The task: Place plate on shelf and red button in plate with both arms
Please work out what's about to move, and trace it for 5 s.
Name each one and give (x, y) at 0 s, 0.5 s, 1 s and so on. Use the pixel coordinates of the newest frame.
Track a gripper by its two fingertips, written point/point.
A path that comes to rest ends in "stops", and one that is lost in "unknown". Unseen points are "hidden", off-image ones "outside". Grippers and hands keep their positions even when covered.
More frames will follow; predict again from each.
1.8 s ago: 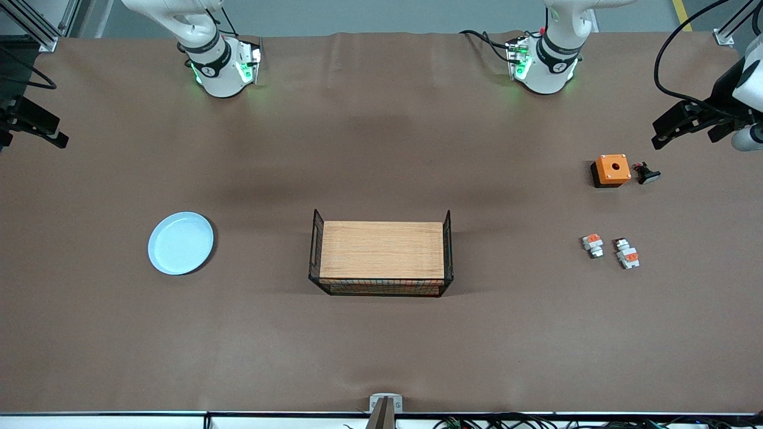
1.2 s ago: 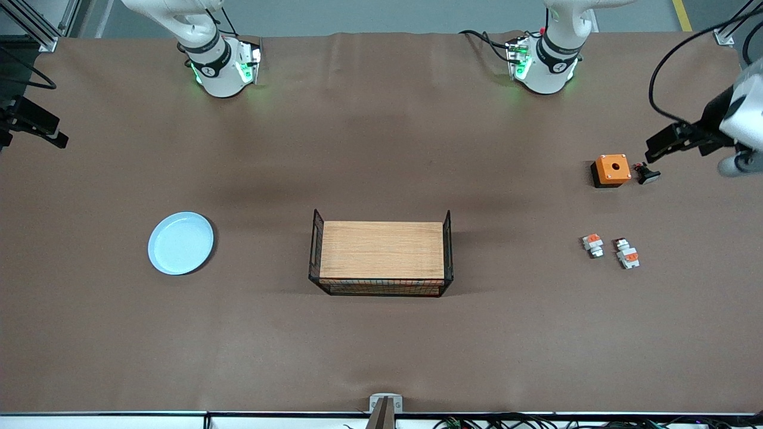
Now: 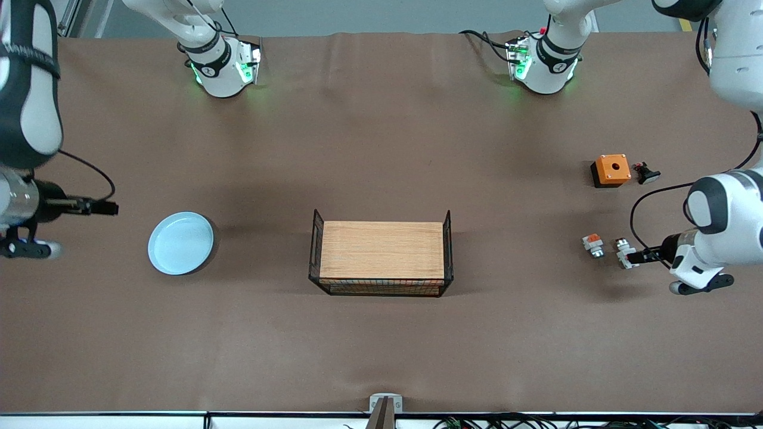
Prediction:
light blue plate: (181, 243) (181, 243) (181, 243) (181, 243) (181, 243) (183, 243) (185, 243) (184, 230) (183, 213) (229, 174) (302, 161)
red button with white body: (627, 253) (627, 253) (627, 253) (633, 249) (625, 237) (615, 237) (610, 231) (605, 228) (600, 225) (599, 223) (594, 222)
robot's left gripper: (631, 258)/(659, 252) (623, 260)/(647, 254) (620, 254)/(633, 251) (628, 251)/(642, 249) (614, 235)/(630, 233) (604, 237)/(621, 235) (597, 231)/(614, 228) (589, 227)/(606, 226) (586, 225)/(603, 223) (586, 223)/(603, 221) (580, 222)/(597, 220)
robot's right gripper: (73, 205)/(115, 209) (90, 243)/(126, 245) (110, 250)/(143, 250) (127, 246)/(157, 246) (143, 243)/(161, 243) (151, 243)/(157, 243) (153, 243)/(154, 243) (143, 242)/(144, 241) (145, 209)/(146, 209) (186, 158)/(187, 158) (277, 122)/(277, 123)

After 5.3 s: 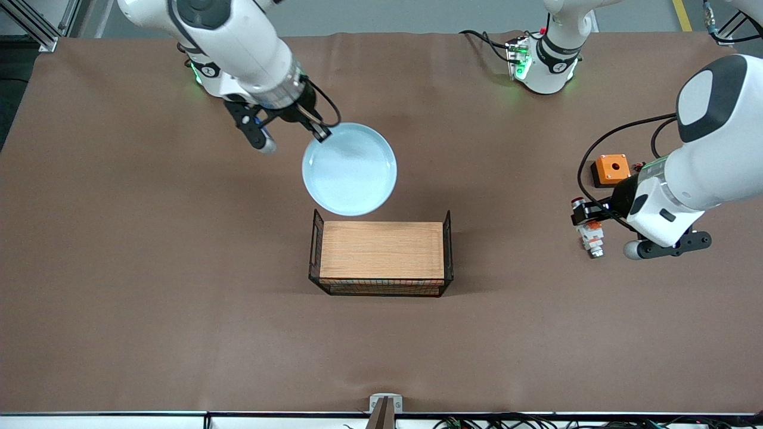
light blue plate: (349, 169) (363, 199) (375, 223) (379, 230) (378, 237) stops
red button with white body: (588, 222) (576, 218) (560, 216) (527, 216) (484, 219) (449, 227) (414, 230) (389, 226) (382, 224) stops
robot's left gripper: (575, 221)/(592, 218) (560, 218)/(577, 214) (549, 216)/(565, 211) (517, 219)/(533, 213) (474, 222)/(489, 214) (440, 235)/(453, 225) (400, 239)/(411, 229) (380, 234)/(389, 222) (374, 231)/(382, 219) (373, 243)/(391, 216) (406, 246)/(425, 214)
robot's right gripper: (325, 134)/(326, 135) (356, 171)/(357, 172) (371, 186)/(371, 187) (373, 194)/(374, 195) (373, 199)/(374, 202) (369, 184)/(373, 212) (331, 142)/(341, 181) (241, 111)/(266, 145) (155, 111)/(190, 133) (82, 128)/(120, 142) (50, 141)/(96, 149)

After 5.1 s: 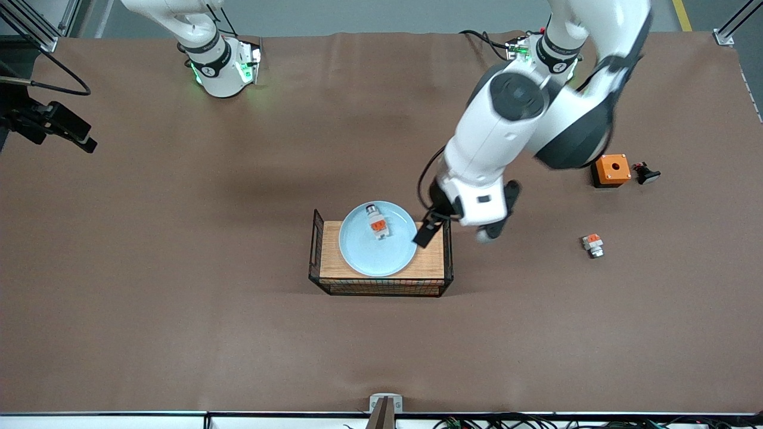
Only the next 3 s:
robot's left gripper: (419, 243)/(438, 211) (540, 225)/(569, 195) (628, 206)/(666, 181) (644, 180)/(688, 163) (648, 159)/(698, 150) (664, 152)/(716, 146) (658, 143)/(710, 139)
robot's right gripper: (46, 141)/(93, 149) (34, 160)/(84, 166) (30, 168)/(81, 173) (30, 166)/(82, 171) (22, 157)/(73, 164) (28, 156)/(78, 161) (28, 155)/(78, 161)

